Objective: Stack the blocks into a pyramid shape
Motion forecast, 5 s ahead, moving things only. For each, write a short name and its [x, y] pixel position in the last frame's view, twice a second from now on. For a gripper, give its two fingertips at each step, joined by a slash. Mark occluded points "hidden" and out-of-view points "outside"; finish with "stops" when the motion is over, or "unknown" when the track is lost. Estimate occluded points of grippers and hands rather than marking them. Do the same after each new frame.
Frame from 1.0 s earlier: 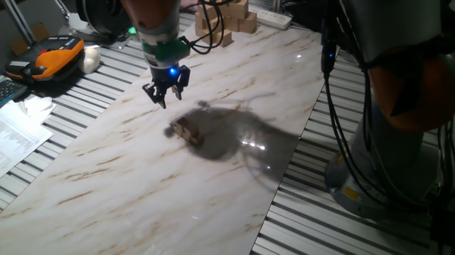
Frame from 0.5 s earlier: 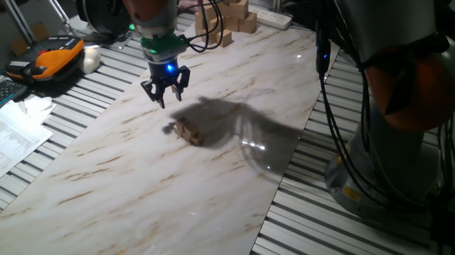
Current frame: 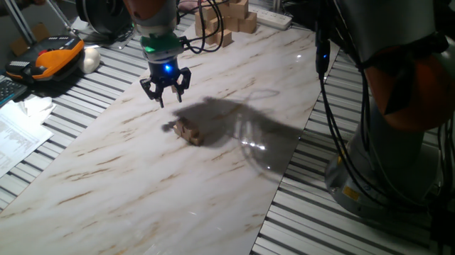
small wooden block: [175, 87] [175, 87] [175, 87] [175, 87] [175, 87] [175, 87] [173, 86] [169, 87] [171, 96] stops
gripper: [162, 104]/[178, 100] [162, 99]/[177, 95] [159, 85]/[174, 81] [161, 80]/[175, 76] [167, 83]/[180, 79] [170, 85]/[178, 83] [168, 84]/[175, 82] [164, 85]/[172, 82] [167, 96]/[174, 92] stops

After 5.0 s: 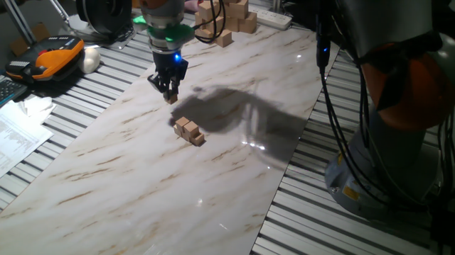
small wooden block: [171, 98] [174, 103] [180, 110] [185, 116] stops
gripper: [167, 97]/[174, 93] [170, 102]/[177, 97] [177, 111]/[185, 106] [180, 116]/[188, 111] [181, 117]/[188, 113] [180, 118]/[188, 113] [180, 118]/[188, 113] [179, 119]/[188, 114] [176, 120]/[190, 112] [175, 108]/[185, 103] [172, 96]/[179, 91]

